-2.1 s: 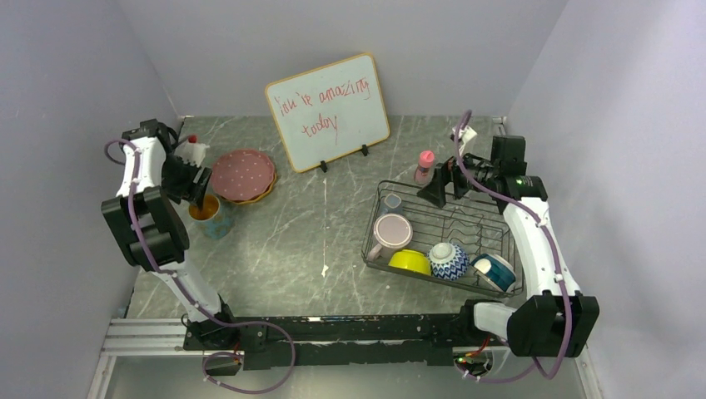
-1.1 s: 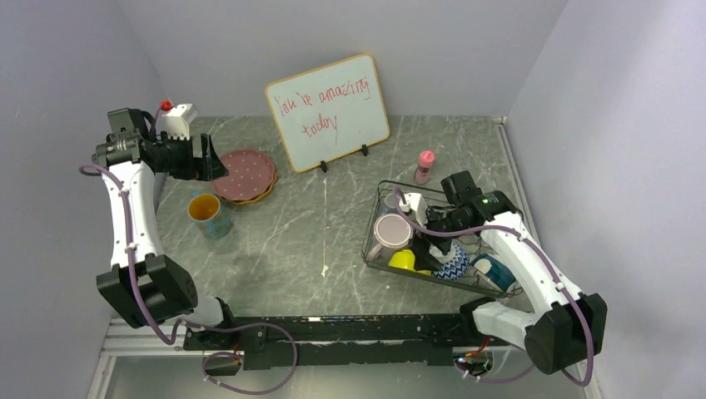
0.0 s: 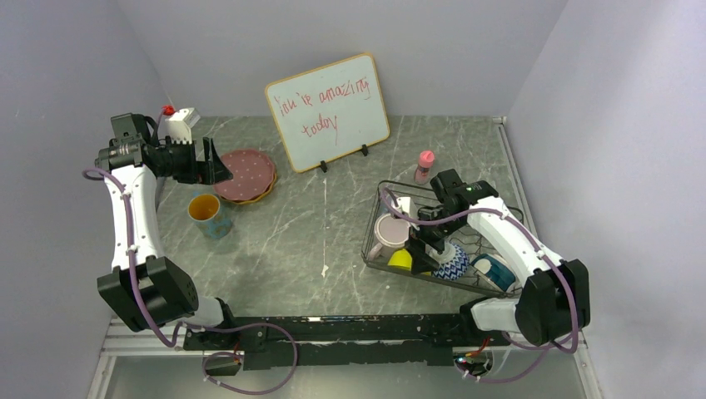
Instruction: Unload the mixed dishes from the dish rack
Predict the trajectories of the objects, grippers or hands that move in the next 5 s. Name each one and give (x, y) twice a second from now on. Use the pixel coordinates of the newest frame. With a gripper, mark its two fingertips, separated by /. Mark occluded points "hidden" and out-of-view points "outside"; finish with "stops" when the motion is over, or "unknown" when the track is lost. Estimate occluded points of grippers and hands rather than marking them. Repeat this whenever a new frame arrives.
yellow-green bowl: (408, 261) (408, 261) (410, 258) (409, 247) (397, 214) (373, 179) (362, 172) (362, 170) (350, 172) (335, 176) (319, 181)
robot's left gripper: (207, 172)/(232, 174) (207, 172)/(232, 174) (207, 171)/(232, 172) (214, 167)/(238, 170) (252, 160)/(272, 169) (312, 150)/(325, 162) (342, 152)/(350, 162) (356, 158)/(360, 163) (357, 160)/(358, 160) (341, 169)/(341, 169) (308, 173)/(308, 173)
robot's right gripper: (412, 272)/(414, 246) (413, 271)/(414, 252) (415, 264)/(416, 245) (415, 256)/(418, 236) (400, 222)/(408, 204) (380, 177)/(388, 166) (373, 165)/(377, 163) (375, 163)/(377, 163) (375, 164)/(378, 165) (391, 170)/(402, 160) (412, 194)/(433, 176)

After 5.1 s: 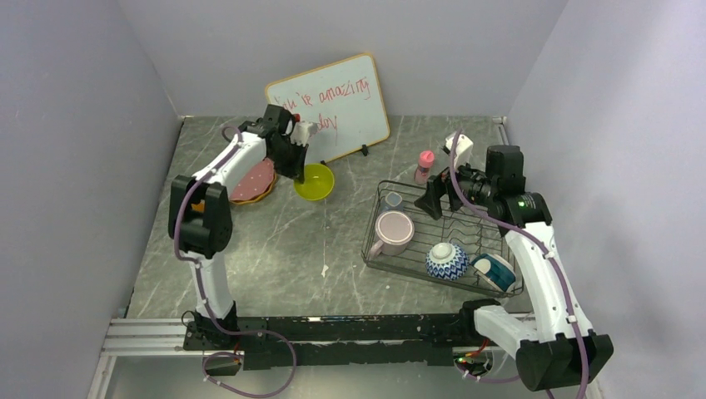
yellow-green bowl: (314, 182) (314, 188) (313, 194) stops
blue zigzag bowl with red inside: (447, 260) (447, 260) (447, 260) (447, 261) (447, 262) (447, 261) (445, 259) (444, 254) (440, 244) (435, 228) (429, 215)
robot's left gripper: (303, 181)/(304, 181) (302, 192)/(303, 192) (301, 193)/(303, 193) (297, 195)/(304, 197) (291, 193)/(309, 197) (289, 188)/(308, 193) (288, 184)/(307, 189) (287, 174)/(307, 180) (290, 174)/(309, 180) (299, 172)/(317, 177) (330, 173)/(343, 178)
robot's right gripper: (416, 202)/(438, 183) (419, 219)/(441, 200) (424, 233)/(444, 212) (435, 250)/(453, 226) (435, 259)/(450, 237) (435, 255)/(444, 242) (435, 252)/(444, 240) (432, 242)/(443, 230) (430, 228)/(441, 217) (428, 219)/(439, 209) (425, 207)/(438, 196)

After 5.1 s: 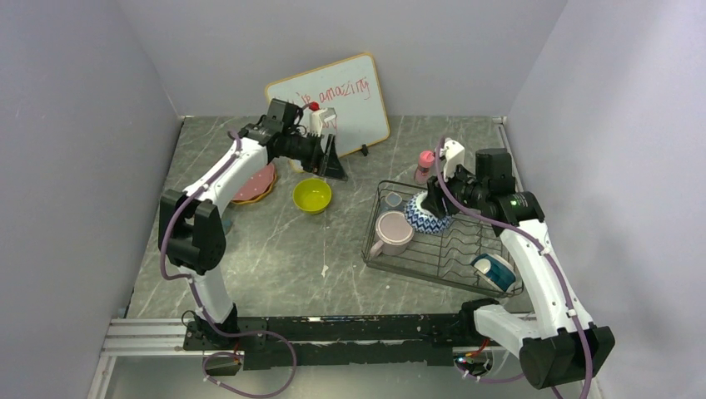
blue zigzag bowl with red inside: (428, 213) (410, 204) (402, 200) (396, 199) (390, 198) (378, 181) (332, 166) (313, 170) (313, 183) (312, 191) (311, 195)
robot's left gripper: (337, 174)/(348, 178) (380, 195)/(384, 190) (389, 193)/(390, 184) (394, 196)/(394, 192) (394, 197)/(394, 197) (383, 189)/(383, 189) (343, 170)/(345, 170) (319, 177)/(319, 179) (318, 195)/(319, 196) (316, 201)/(317, 203) (314, 201)/(318, 208)
robot's right gripper: (423, 203)/(435, 193) (409, 193)/(420, 184) (404, 192)/(414, 182) (400, 196)/(410, 186) (400, 203)/(408, 192) (405, 211)/(420, 188) (416, 205)/(435, 183) stops

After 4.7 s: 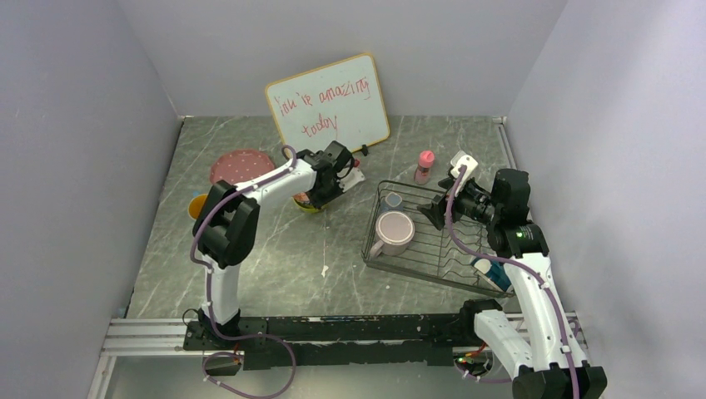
robot's left gripper: (315, 203)/(317, 206) (313, 200)/(320, 210) (313, 199)/(320, 212) (311, 196)/(322, 214) (311, 199)/(322, 218) (318, 204)/(324, 215) (321, 209)/(324, 214) (318, 209)/(319, 210) (315, 201)/(319, 211) (313, 193)/(325, 218) (304, 183)/(319, 209)
robot's right gripper: (418, 206)/(438, 183) (418, 206)/(438, 183) (418, 206)/(438, 183) (418, 206)/(438, 183) (418, 206)/(438, 183) (418, 206)/(438, 183) (418, 206)/(438, 183) (418, 206)/(438, 183) (418, 206)/(438, 183) (417, 207)/(438, 183) (402, 206)/(422, 185)

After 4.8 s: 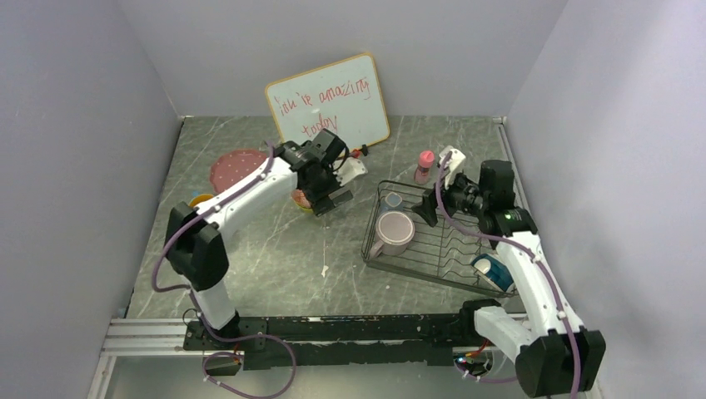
small grey-blue mug: (392, 204) (392, 204) (392, 204) (392, 204) (393, 204) (397, 205) (403, 206) stops
robot's left gripper: (309, 184)/(323, 211) (289, 180)/(307, 205) (278, 177)/(299, 200) (277, 177)/(298, 199) (277, 177)/(298, 199) (277, 177)/(299, 199) (283, 173)/(304, 195) (300, 178)/(319, 198) stops
robot's right gripper: (411, 207)/(432, 185) (391, 203)/(411, 182) (383, 204)/(401, 186) (381, 208)/(396, 193) (383, 204)/(394, 194) (385, 198)/(396, 187) (393, 181)/(394, 181) (392, 189)/(406, 177) (398, 201)/(423, 186) (396, 209)/(419, 199) (397, 208)/(413, 202)

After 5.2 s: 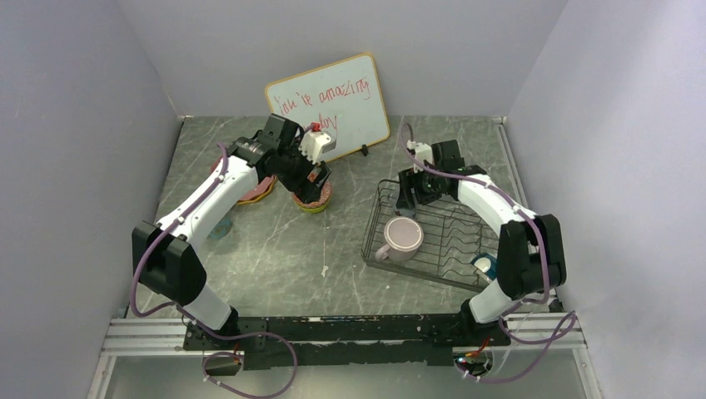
small grey-blue mug: (406, 205) (408, 170) (405, 150) (402, 149) (402, 149) (396, 149) (369, 150) (334, 159) (277, 198) (256, 214) (252, 214)
robot's left gripper: (300, 179)/(319, 198) (318, 169)/(338, 185) (366, 148)/(377, 152) (394, 160)/(397, 155) (397, 160)/(397, 158) (397, 161)/(397, 160) (373, 153)/(373, 153) (330, 163)/(331, 164) (278, 211)/(280, 213) (262, 224)/(264, 225) (258, 219)/(260, 221)
robot's right gripper: (399, 204)/(414, 199) (407, 169)/(424, 163) (404, 145)/(417, 141) (401, 148)/(410, 148) (402, 152)/(409, 151) (402, 157)/(409, 153) (397, 172)/(412, 159) (399, 192)/(415, 171) (401, 200)/(417, 178) stops

